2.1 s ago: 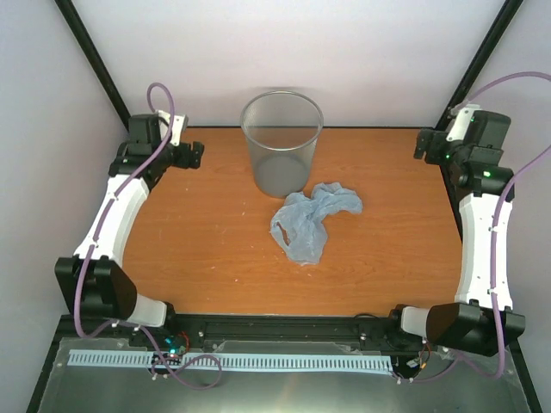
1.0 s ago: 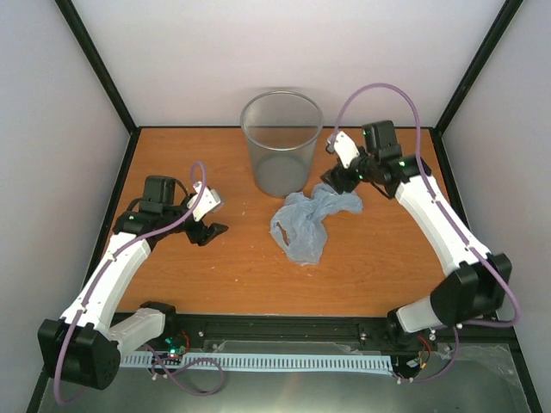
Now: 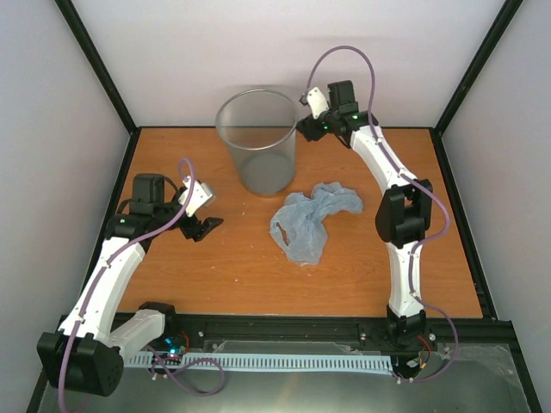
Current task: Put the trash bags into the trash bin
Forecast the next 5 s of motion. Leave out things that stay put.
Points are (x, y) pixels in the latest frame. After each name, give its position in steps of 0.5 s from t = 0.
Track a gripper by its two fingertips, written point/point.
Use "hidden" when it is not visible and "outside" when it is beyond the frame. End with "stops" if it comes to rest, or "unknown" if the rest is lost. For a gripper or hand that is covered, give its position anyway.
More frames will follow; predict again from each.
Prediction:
grey mesh trash bin: (258, 140) (239, 145) stops
light blue plastic bag: (311, 219) (311, 219) (311, 219) (311, 219) (317, 217) (325, 214) (325, 212) (321, 207) (324, 227) (330, 227) (339, 226)
robot's left gripper: (206, 199)/(222, 221) (209, 198)/(224, 220) (209, 213)/(224, 233) (202, 208)/(220, 227) (201, 208)/(219, 227) (201, 207)/(219, 227) (203, 198)/(221, 217) (214, 184)/(230, 201) (245, 207)/(257, 217) (266, 218)/(274, 225) (282, 223)/(290, 230)
robot's right gripper: (296, 128)/(312, 116) (288, 144)/(304, 131) (289, 190)/(296, 177) (279, 237)/(283, 226) (277, 243)/(285, 229) (281, 244)/(289, 233) (294, 198)/(294, 198) (340, 205)/(340, 205) (353, 218)/(353, 218) (382, 217)/(382, 217) (391, 222)/(391, 222)

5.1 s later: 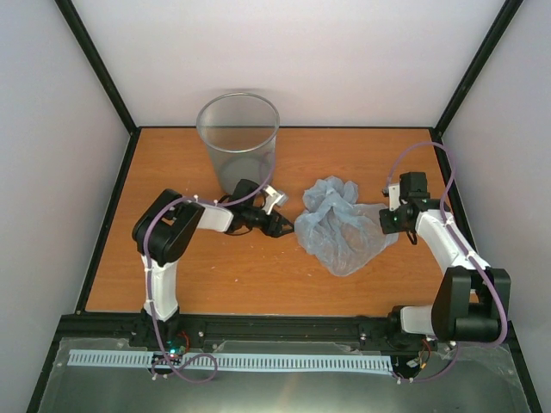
light blue plastic bag: (342, 225) (352, 221) (341, 204) (328, 206) (332, 212) (336, 219) (340, 212) (348, 173) (376, 80) (338, 184) (346, 163)
robot's left gripper: (289, 223)/(297, 230) (330, 217)/(330, 218) (297, 196)/(297, 196) (268, 210)/(269, 210) (302, 70)/(302, 70) (283, 219)/(283, 219) (289, 177)/(289, 177) (307, 111)/(307, 111) (295, 69)/(295, 69) (282, 161)/(282, 161) (306, 160)/(306, 160)
robot's right gripper: (390, 222)/(391, 222) (386, 221)/(387, 221) (405, 196)/(405, 196) (407, 190)/(407, 190) (468, 43)/(468, 43) (404, 213)/(404, 213) (409, 178)/(410, 177) (427, 126)/(427, 126) (461, 114)/(461, 114) (424, 186)/(424, 186) (422, 175)/(422, 175)

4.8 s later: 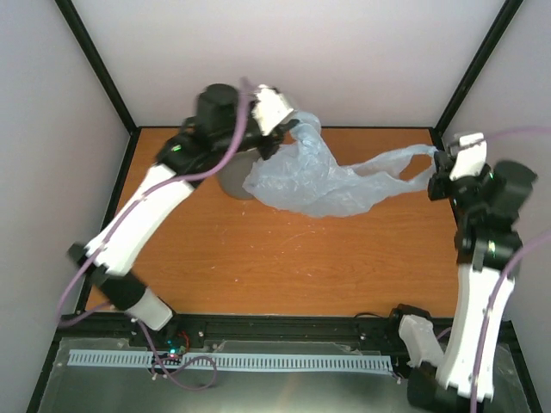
light blue plastic bag: (327, 175) (375, 145) (407, 63) (363, 174) (348, 184) (410, 65) (374, 174) (335, 167) (388, 129) (371, 73) (346, 204)
robot's left gripper: (296, 122)/(296, 122) (314, 93)/(314, 93) (321, 97)/(321, 97) (297, 156)/(297, 156) (319, 164)/(319, 164) (298, 3)/(298, 3) (293, 212)/(293, 212) (318, 125)/(318, 125) (328, 75)/(328, 75) (321, 184)/(321, 184) (289, 245)/(289, 245)
robot's right gripper: (438, 154)/(438, 154) (456, 104)/(456, 104) (467, 130)/(467, 129) (441, 173)/(441, 172) (422, 170)/(422, 170) (528, 35)/(528, 35) (414, 206)/(414, 205) (437, 151)/(438, 151) (472, 83)/(472, 83) (434, 187)/(434, 187) (404, 238)/(406, 238)

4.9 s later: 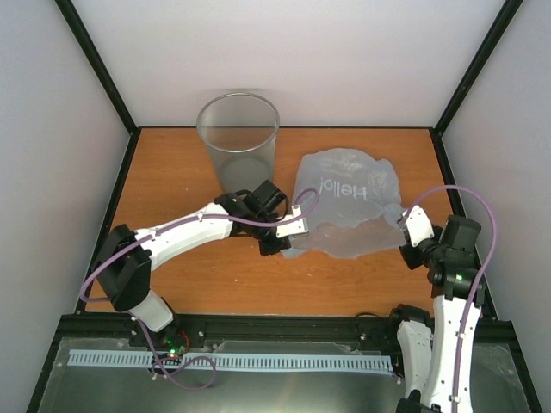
light blue plastic bag: (346, 204) (344, 205) (344, 203) (344, 201) (342, 195) (355, 187) (374, 183) (386, 184) (391, 182) (396, 179) (404, 160)
robot's left gripper: (288, 247)/(288, 247) (291, 234)/(291, 234) (294, 234)/(294, 234) (294, 233)/(294, 233) (288, 221)/(293, 231) (282, 162)/(295, 192) (224, 96)/(249, 119) (180, 86)/(210, 98) (185, 99)/(212, 108) (190, 105)/(216, 114) (201, 111)/(222, 118)
robot's right gripper: (407, 234)/(407, 234) (395, 241)/(421, 226) (372, 261)/(388, 243) (370, 259)/(383, 246) (375, 215)/(376, 215) (398, 154)/(398, 153) (408, 125)/(409, 124) (407, 125)/(408, 125) (418, 108)/(418, 108) (423, 97)/(423, 96) (431, 69)/(431, 69)

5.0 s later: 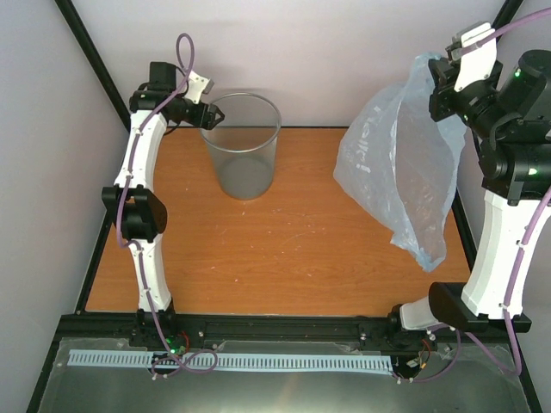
grey mesh trash bin: (241, 145) (280, 160) (313, 172) stops
light blue plastic bag: (405, 160) (419, 147) (438, 131) (429, 132) (404, 132) (400, 137) (402, 141) (404, 141) (392, 129) (369, 109) (327, 99)
robot's left gripper: (205, 110)/(224, 118) (245, 128)/(258, 136) (265, 139)/(280, 151) (248, 111)/(262, 133) (309, 153)/(308, 182) (335, 157)/(333, 189) (362, 134)/(371, 178) (378, 163)/(377, 213) (380, 142)/(382, 145) (312, 57)/(312, 57) (262, 47)/(262, 47)
robot's right gripper: (432, 62)/(433, 62) (442, 26)/(442, 26) (445, 3)/(445, 2) outside outside outside outside outside outside outside (343, 13)/(343, 13)

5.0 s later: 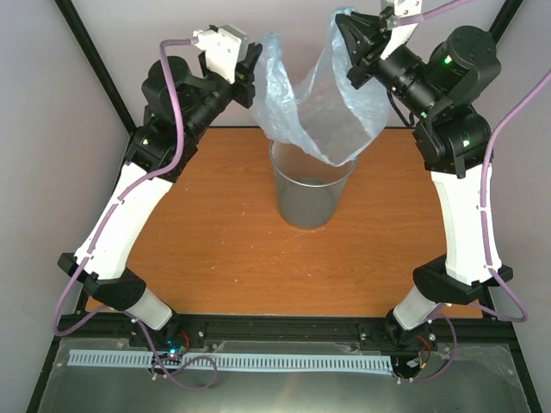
light blue plastic bag: (322, 99) (283, 93) (274, 107) (307, 111) (325, 117) (337, 124) (339, 137) (346, 158) (353, 169) (363, 170) (366, 169)
robot's left gripper: (259, 46)/(259, 46) (227, 3)/(227, 3) outside (296, 3)/(296, 3) (323, 20)/(323, 20) (318, 30)/(335, 44) (241, 62)/(273, 99) (210, 106)/(228, 129) (257, 144)/(261, 177) (283, 161)/(276, 194) (313, 204)/(302, 224)
robot's right gripper: (339, 15)/(340, 15) (331, 37)/(331, 37) (351, 69)/(351, 69) (398, 74)/(399, 74) (403, 95)/(403, 95) (424, 86)/(425, 86) (428, 86)/(428, 86) (429, 81)/(430, 81) stops

